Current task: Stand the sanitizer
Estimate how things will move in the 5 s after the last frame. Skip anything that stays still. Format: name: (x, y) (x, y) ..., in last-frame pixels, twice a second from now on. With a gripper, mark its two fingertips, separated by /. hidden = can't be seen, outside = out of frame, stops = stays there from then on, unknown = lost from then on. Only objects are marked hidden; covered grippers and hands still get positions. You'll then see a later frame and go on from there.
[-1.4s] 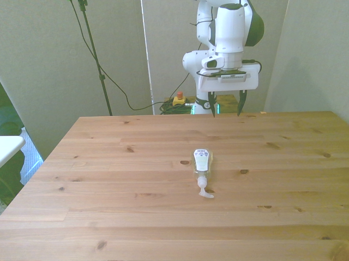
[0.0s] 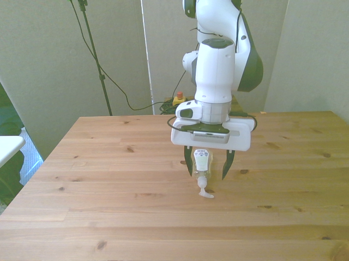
clear sanitizer pump bottle: (202, 169) (202, 169) (201, 169) (200, 169) (202, 170) (200, 172) (194, 173) stops
robot gripper: (191, 176)/(222, 180) (186, 190)/(217, 194) (185, 192)/(211, 196) (190, 191)/(203, 193) (190, 189)/(198, 192) (186, 179)/(194, 182) (179, 162)/(188, 166) (178, 153)/(186, 157) (183, 156)/(191, 160) (180, 157)/(196, 164) (185, 145)/(211, 154)

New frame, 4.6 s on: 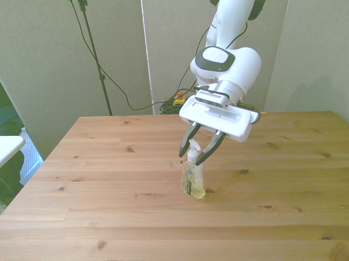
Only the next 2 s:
robot gripper: (180, 157)/(197, 165) (187, 141)/(215, 152) (189, 121)/(218, 128) (207, 124)/(234, 124) (215, 128)/(240, 123)

